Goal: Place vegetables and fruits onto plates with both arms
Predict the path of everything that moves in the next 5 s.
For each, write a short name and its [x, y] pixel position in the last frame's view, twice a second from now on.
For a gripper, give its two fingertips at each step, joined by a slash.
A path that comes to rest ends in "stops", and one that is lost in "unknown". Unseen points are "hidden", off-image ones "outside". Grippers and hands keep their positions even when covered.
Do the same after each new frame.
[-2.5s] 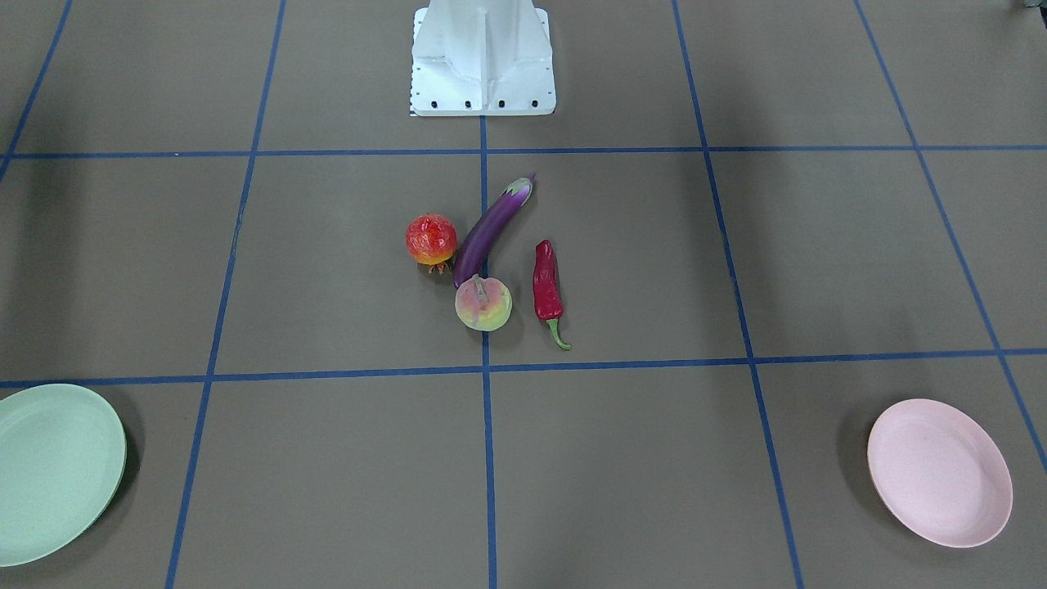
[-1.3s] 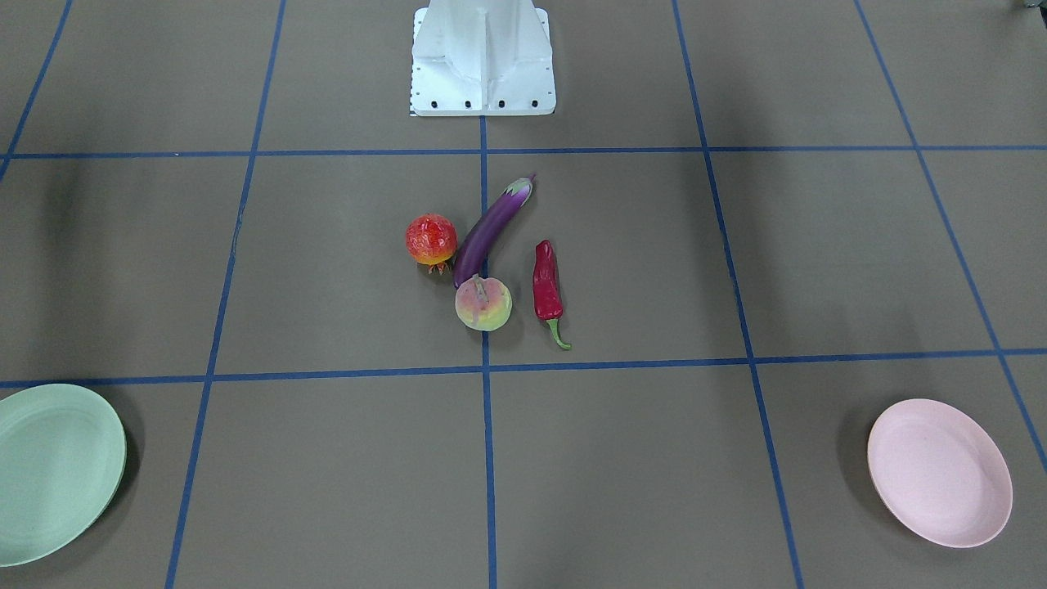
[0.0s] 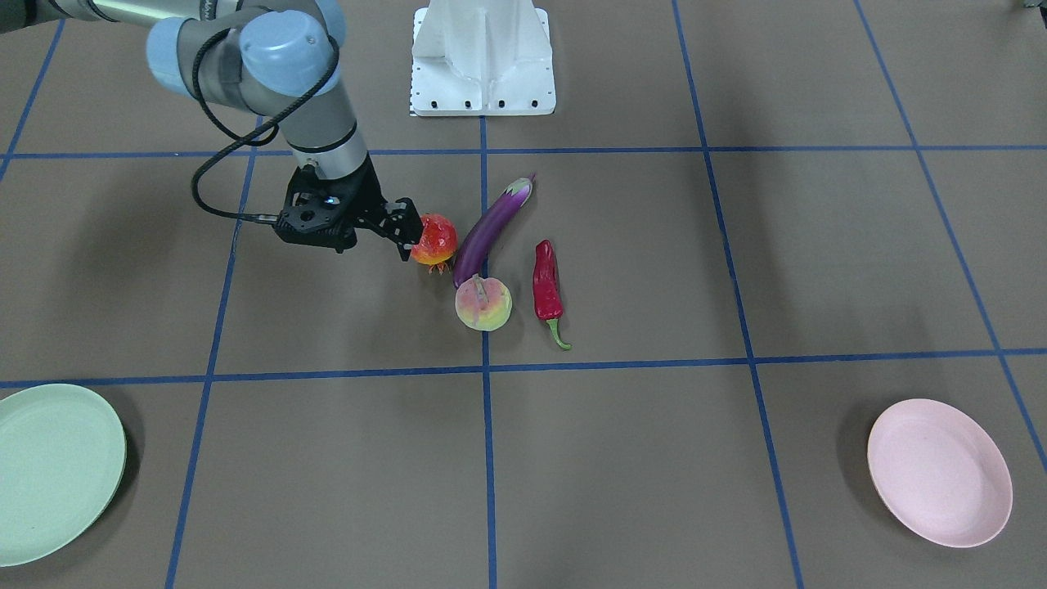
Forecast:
red pomegranate: [430, 240] [430, 240] [430, 240] [432, 240] [433, 239] [363, 283] [254, 350] [145, 418] [94, 442] [78, 440] [81, 449]
robot's right gripper: [404, 258]/[344, 252] [440, 256]/[383, 249] [457, 246]/[402, 239] [463, 239]/[408, 233] [458, 243]/[406, 238] [444, 252]/[399, 248] [355, 315]/[301, 313] [192, 410]/[132, 413] [75, 448]/[14, 456] [107, 441]/[31, 448] [317, 408]/[253, 402]

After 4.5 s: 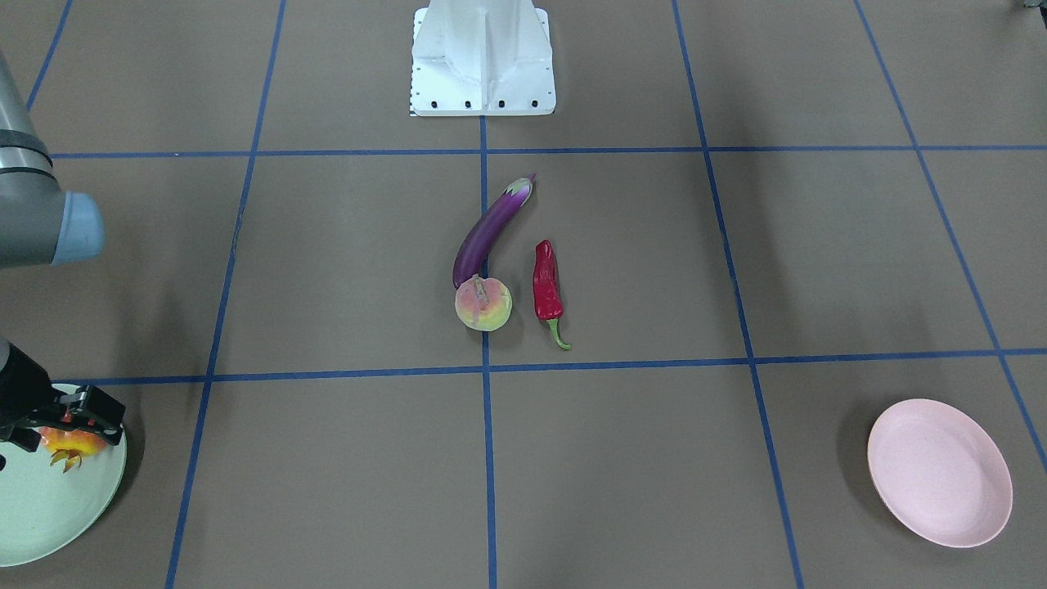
pink-green peach: [483, 303] [483, 303] [483, 303] [483, 303] [483, 303] [484, 303] [485, 303] [444, 324] [302, 395] [58, 435] [20, 443]
robot's right gripper: [115, 440]/[39, 447] [327, 405]/[263, 399] [473, 347]/[412, 335] [501, 316]/[441, 309] [507, 303]/[449, 300] [509, 298]/[451, 295] [512, 294]/[465, 293] [493, 309]/[443, 307] [339, 384]/[281, 384] [94, 420]/[24, 431] outside

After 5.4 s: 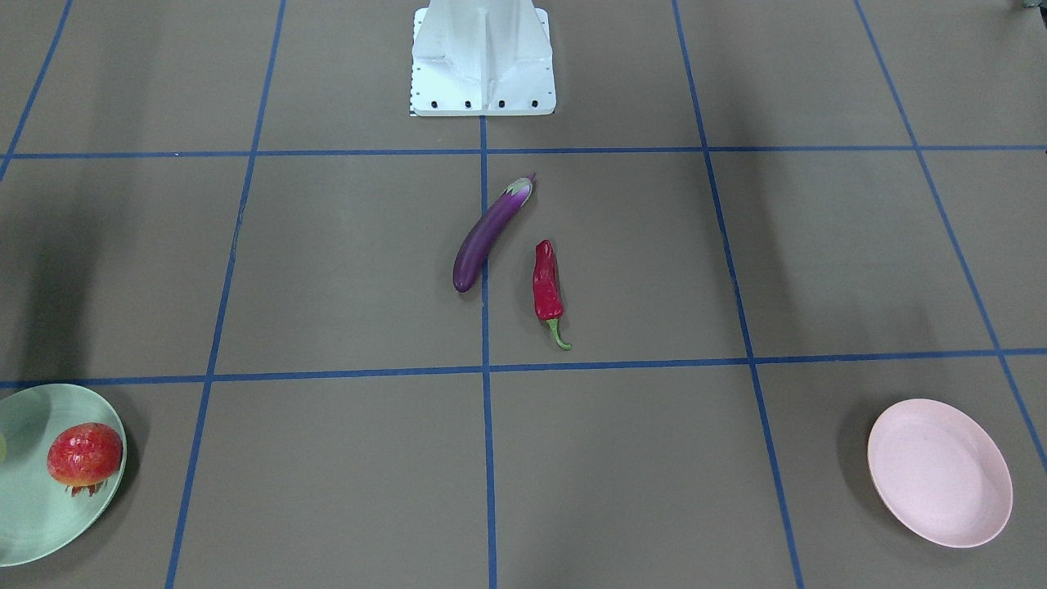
red chili pepper: [548, 291] [548, 291] [548, 291] [548, 291] [548, 291] [548, 291] [548, 291] [548, 291] [548, 291] [600, 323] [683, 374]
robot's left gripper: outside outside/[1045, 160] outside [1045, 248]/[983, 214] [918, 284]/[858, 257] [817, 301]/[758, 285] [701, 284]/[647, 270] [605, 281]/[550, 277] [565, 298]/[513, 300] [563, 307]/[529, 309] [586, 334]/[562, 335]
robot's right gripper: outside outside [6, 435]/outside [2, 419]/outside outside outside outside outside stops

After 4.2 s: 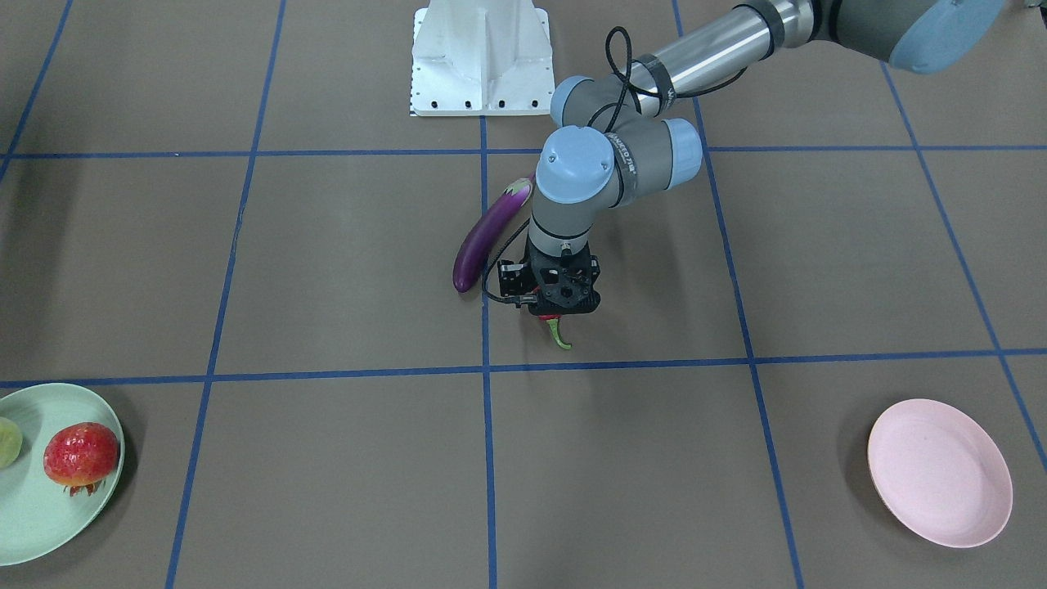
red chili pepper: [548, 291] [631, 342] [714, 393] [797, 444] [866, 457] [912, 464] stops
robot's left gripper: [561, 303]/[516, 305] [564, 313]/[541, 315] [621, 360]/[595, 359] [800, 449]/[771, 440] [932, 487]/[900, 472] [968, 497]/[907, 471] [934, 479]/[856, 458] [734, 399]/[669, 380] [578, 315]/[523, 294] [499, 262]/[450, 241] [491, 256]/[461, 244]

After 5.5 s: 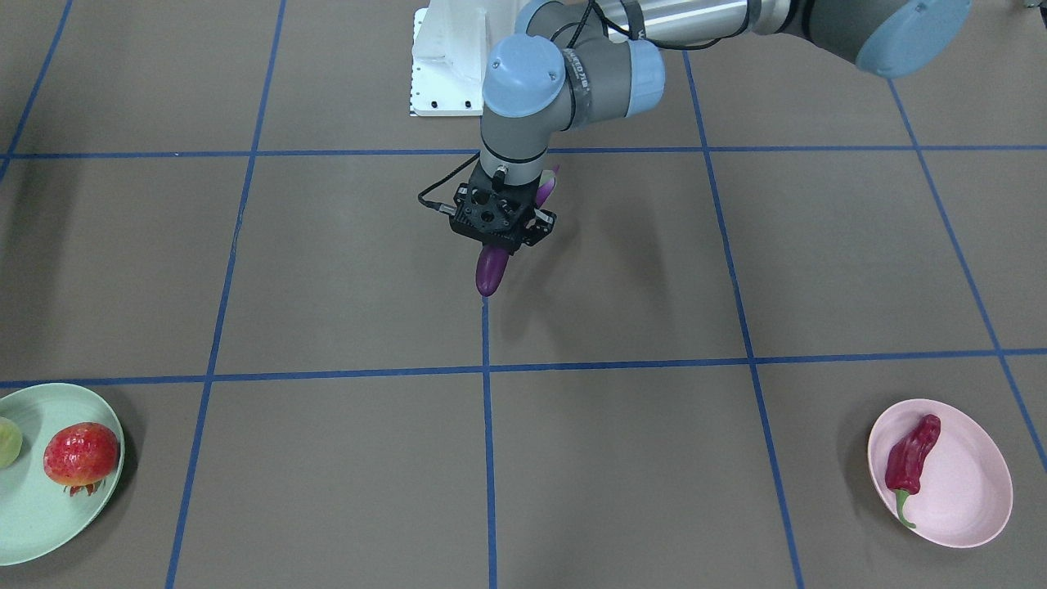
purple eggplant: [510, 232] [632, 304] [788, 369] [945, 434] [998, 450] [970, 446] [966, 445] stops
robot's left gripper: [509, 254]/[487, 246] [631, 346]/[607, 334] [843, 459]/[814, 444] [997, 482]/[964, 469] [1007, 466]/[975, 456] [1002, 469]/[947, 453] [1013, 476]/[933, 454] [1038, 437]/[959, 416] outside/[1029, 315] outside/[1025, 219] outside

